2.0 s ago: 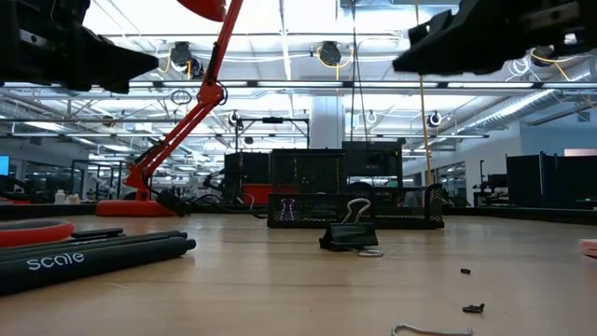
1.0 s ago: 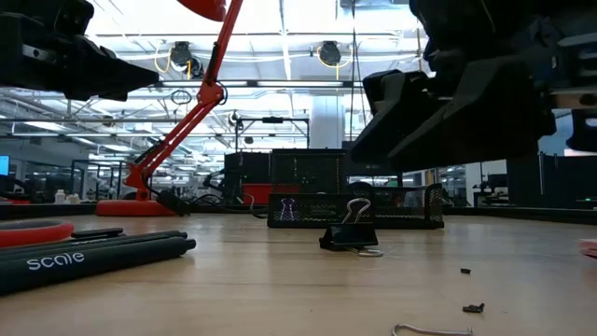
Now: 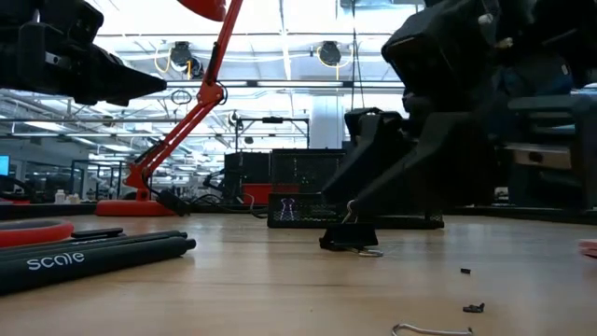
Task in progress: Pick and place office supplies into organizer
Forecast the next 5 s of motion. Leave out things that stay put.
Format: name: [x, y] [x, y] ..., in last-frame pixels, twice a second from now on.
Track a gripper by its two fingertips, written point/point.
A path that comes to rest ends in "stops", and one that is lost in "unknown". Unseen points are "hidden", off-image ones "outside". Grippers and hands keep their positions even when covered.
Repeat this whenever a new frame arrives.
black binder clip: [350, 233] [345, 221] [333, 153] [312, 88] [304, 167] [306, 195] [310, 203] [313, 208] [316, 212] stops
robot's left gripper: [165, 84]/[165, 83] [165, 86]/[164, 86] [164, 90]/[164, 90] [164, 90]/[164, 90] [164, 92]/[163, 91] [163, 94]/[163, 94] stops
robot's right gripper: [346, 228]/[322, 215] [337, 230]/[333, 227] [324, 123]/[323, 123] [305, 93]/[305, 93] [296, 175]/[296, 175] [304, 192]/[304, 192] [304, 193]/[304, 191] [305, 150]/[307, 147] [354, 61]/[354, 61] [387, 87]/[387, 87] [389, 84]/[388, 85]

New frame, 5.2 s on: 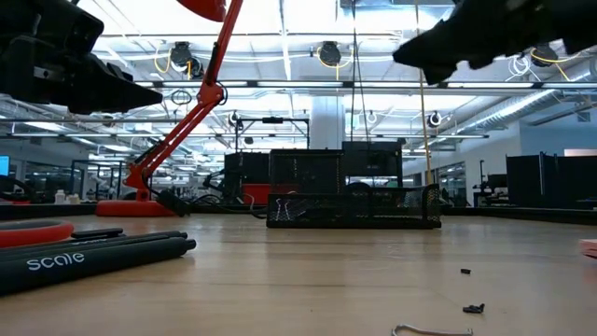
pink sticky note pad: [592, 248] [592, 248] [592, 248] [592, 248] [592, 248] [592, 248] [592, 248] [592, 248] [586, 248] [580, 252] [568, 232]
robot's left gripper: [161, 97]/[160, 97] [161, 99]/[160, 99] [151, 113]/[151, 113] [150, 117]/[150, 117] stops
robot's right gripper: [401, 63]/[396, 68] [459, 6]/[413, 48] outside/[579, 124] outside outside outside outside outside outside outside outside

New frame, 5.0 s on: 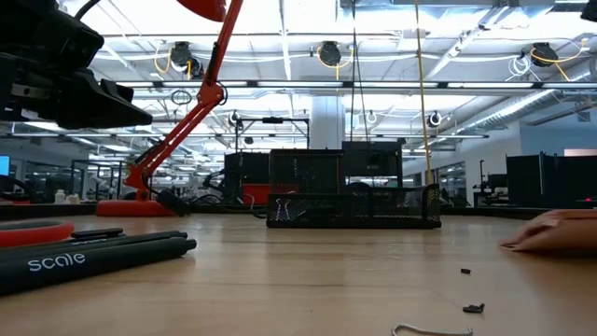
pink sticky note pad: [568, 232] [547, 198] [489, 149] [444, 202] [431, 244] stops
printed sticky note backing sheet: [551, 230] [515, 179] [461, 129] [422, 86] [405, 97] [395, 141] [386, 178] [383, 192] [385, 204] [386, 215] [386, 217]
robot's right gripper: outside [579, 158]/[579, 158] [505, 111]/[505, 111] [434, 59]/[434, 59] [433, 92]/[433, 92] [403, 145]/[403, 145] [404, 178]/[404, 178] [398, 191]/[398, 191] [401, 209]/[399, 205] [400, 203]/[395, 191] [396, 123]/[381, 129]

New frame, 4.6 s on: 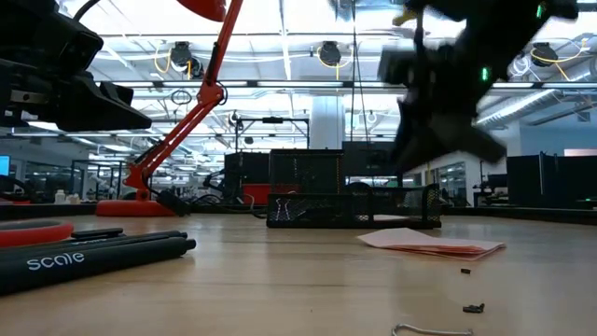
pink sticky note pad: [431, 244] [431, 244] [431, 244] [432, 242] [433, 241] [435, 245] [432, 231] [422, 223] [386, 163] [380, 161] [383, 172]
robot's right gripper: [394, 182]/[389, 171] [399, 153]/[383, 157] [408, 194]/[389, 200] [394, 240]/[374, 239] [401, 252]/[380, 251] [410, 251]/[387, 252] [410, 258]/[405, 258] [395, 211]/[395, 211] [380, 143]/[380, 143] [390, 154]/[390, 154] [382, 160]/[382, 160]

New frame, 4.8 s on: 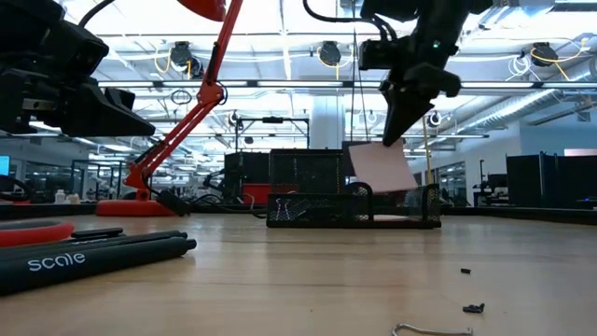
pink sticky note pad: [382, 167] [383, 180] [386, 193] [388, 198] [386, 199] [386, 199] [385, 198] [384, 200] [386, 206] [387, 211] [388, 214]
robot's right gripper: [385, 157]/[385, 157] [384, 167]/[384, 167] [397, 190]/[397, 190] [389, 191]/[389, 191] [389, 192]/[389, 192] [390, 193]/[390, 193] [390, 192]/[389, 192] [383, 189]/[383, 189] [384, 190]/[382, 188] [380, 185]/[379, 180] [350, 67]/[349, 69]

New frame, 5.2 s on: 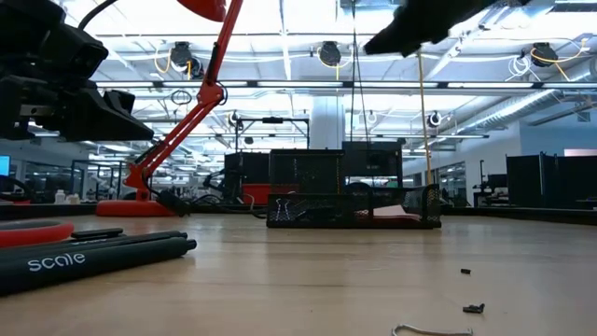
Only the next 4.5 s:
red-handled scissors: [28, 233] [28, 233] [28, 233] [28, 233] [28, 233] [28, 233] [28, 233] [29, 232] [30, 228] [46, 234]
robot's left gripper: [151, 135]/[151, 135] [151, 134]/[151, 135] [156, 131]/[156, 131] [154, 115]/[154, 115] [100, 42]/[99, 41] [9, 181]/[12, 175] outside outside outside outside
robot's right gripper: [369, 58]/[368, 59] [433, 63]/[432, 63] [448, 80]/[448, 80] [452, 74]/[452, 74] [453, 89]/[453, 89] [453, 82]/[453, 82] stops

